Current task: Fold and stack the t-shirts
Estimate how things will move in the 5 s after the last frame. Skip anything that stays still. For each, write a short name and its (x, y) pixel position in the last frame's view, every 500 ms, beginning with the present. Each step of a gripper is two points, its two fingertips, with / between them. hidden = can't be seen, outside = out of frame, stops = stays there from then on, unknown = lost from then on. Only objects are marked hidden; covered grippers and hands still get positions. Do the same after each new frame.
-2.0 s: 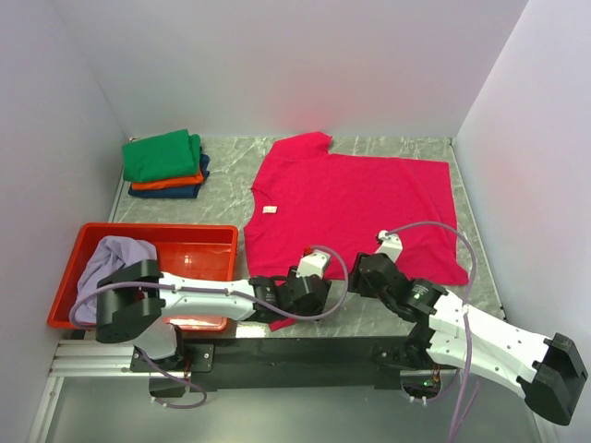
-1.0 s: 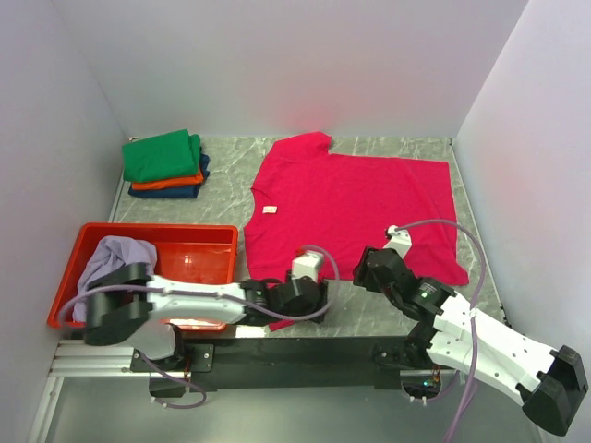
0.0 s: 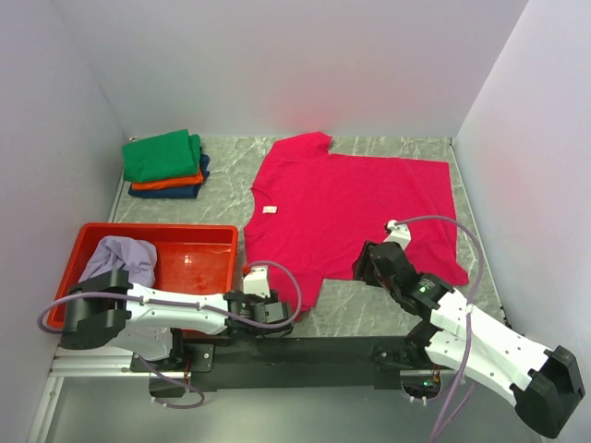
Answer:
robot's left gripper: (257, 322)/(276, 320) (263, 323)/(281, 323) (275, 322)/(275, 322) (258, 306)/(258, 306) (256, 293)/(256, 293) (256, 287)/(256, 287) (260, 286)/(260, 286) (258, 284)/(258, 284) (258, 282)/(258, 282) stops
robot's right gripper: (354, 265)/(370, 268) (355, 263)/(370, 266) (356, 262)/(372, 265) (380, 253)/(399, 262) (419, 252)/(438, 276) (442, 262)/(452, 292) (456, 275)/(463, 305) (459, 279)/(468, 305) (461, 284)/(465, 294) (463, 282)/(464, 283) (460, 270)/(465, 282)

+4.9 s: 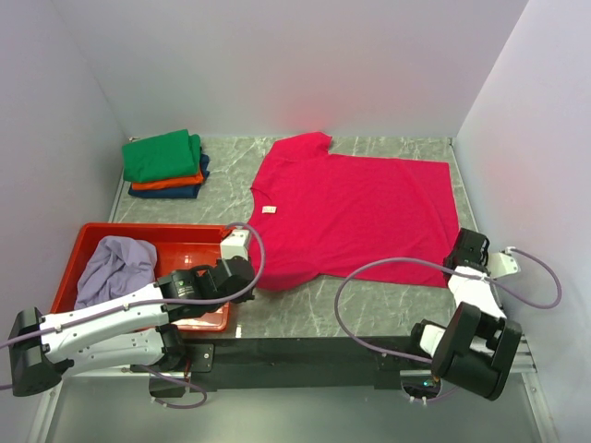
red t-shirt: (349, 219) (350, 219) (350, 218) (350, 219) (350, 220) (350, 217) (349, 211) (349, 202) stops
robot's left gripper: (254, 282)/(254, 282) (253, 282)/(253, 282) (251, 280)/(251, 280) (250, 281)/(250, 281) (250, 280)/(250, 280) (255, 252)/(255, 252) (272, 216)/(272, 216) (278, 187)/(278, 187) (287, 173)/(287, 173) (279, 171)/(279, 171) (272, 169)/(272, 169)
robot's right gripper: (461, 273)/(464, 282) (455, 271)/(460, 288) (457, 275)/(460, 283) (463, 273)/(463, 273) (467, 268)/(467, 268) (461, 255)/(461, 255) (457, 234)/(457, 234) (456, 217)/(456, 217) stops

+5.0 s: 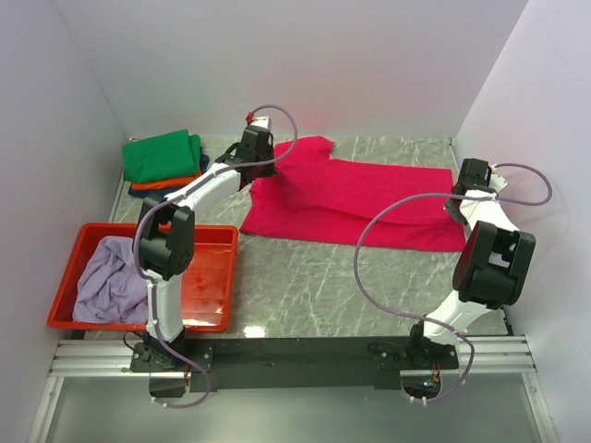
robot's left gripper: (272, 169)/(272, 169) (259, 170)/(284, 167) (283, 205)/(309, 204) (284, 228)/(308, 227) (283, 230)/(307, 228) (278, 234)/(302, 233) (276, 236)/(300, 234) (316, 214)/(341, 215) (336, 229)/(360, 233) (334, 232)/(357, 237) (330, 236)/(353, 240)
robot's right gripper: (456, 217)/(456, 217) (453, 206)/(465, 217) (411, 205)/(424, 214) (380, 217)/(394, 223) (378, 220)/(391, 226) (386, 207)/(399, 214) (395, 198)/(409, 205) (404, 220)/(418, 228) (409, 218)/(422, 226) (415, 211)/(423, 216) (426, 210)/(435, 217)

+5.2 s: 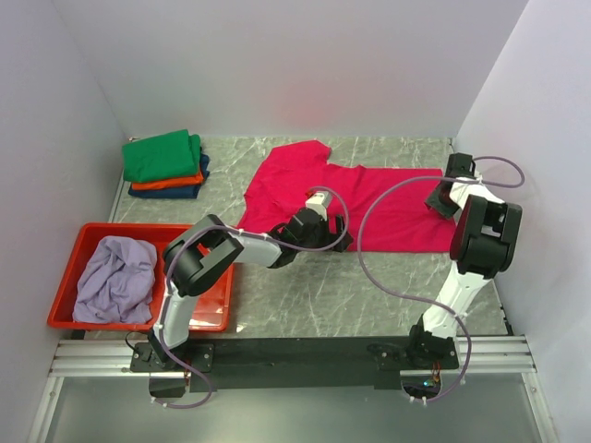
robot's left gripper: (329, 236)/(352, 241) (323, 237)/(348, 242) (276, 203)/(302, 198) (271, 214)/(295, 208) (276, 210)/(299, 205) (286, 197)/(308, 192) (300, 184)/(322, 180) (305, 187)/(328, 185) (301, 189)/(325, 186) (325, 188)/(349, 187) (310, 211)/(335, 211)
robot's right gripper: (431, 209)/(440, 216) (440, 194)/(451, 203) (419, 205)/(430, 213) (415, 212)/(426, 219) (413, 212)/(424, 219) (409, 213)/(420, 220) (403, 217)/(415, 223) (400, 220)/(411, 226) (398, 221)/(410, 226) (398, 222)/(410, 227) (403, 223)/(415, 229)

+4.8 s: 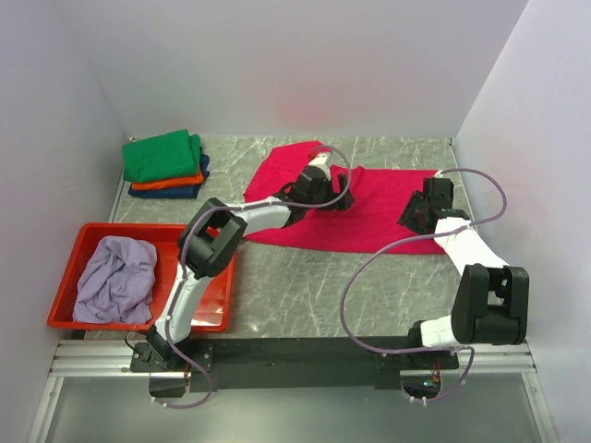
red t-shirt: (344, 204) (342, 208) (340, 214) (339, 223) stops
robot's left gripper: (329, 200)/(353, 200) (302, 219)/(327, 218) (308, 233)/(333, 233) (304, 246)/(329, 245) (293, 249)/(320, 248) (279, 176)/(307, 169) (272, 174)/(298, 170) (270, 168)/(296, 167) (273, 171)/(296, 171) (283, 170)/(283, 170) (283, 177)/(283, 177)
robot's right gripper: (400, 222)/(412, 228) (412, 236)/(422, 243) (433, 242)/(440, 252) (448, 236)/(455, 247) (417, 239)/(426, 247) (415, 224)/(424, 231) (404, 216)/(414, 223) stops

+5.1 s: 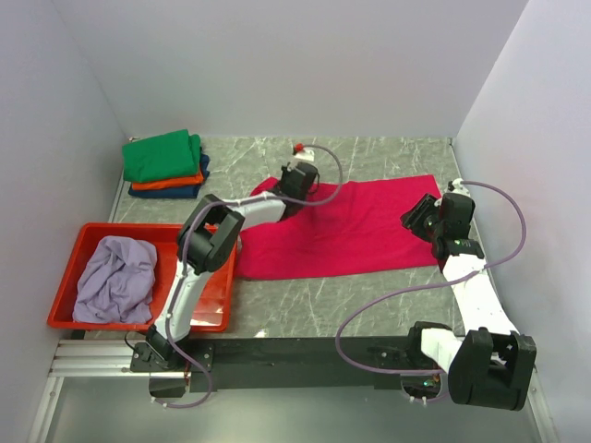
robot's left gripper: (287, 182)/(287, 182) (279, 209)/(301, 213) (258, 181)/(280, 176) (278, 197)/(289, 195) (300, 205)/(300, 205) (298, 219)/(320, 223) (293, 205)/(313, 207) (290, 213)/(306, 214) (295, 215)/(307, 216) stops

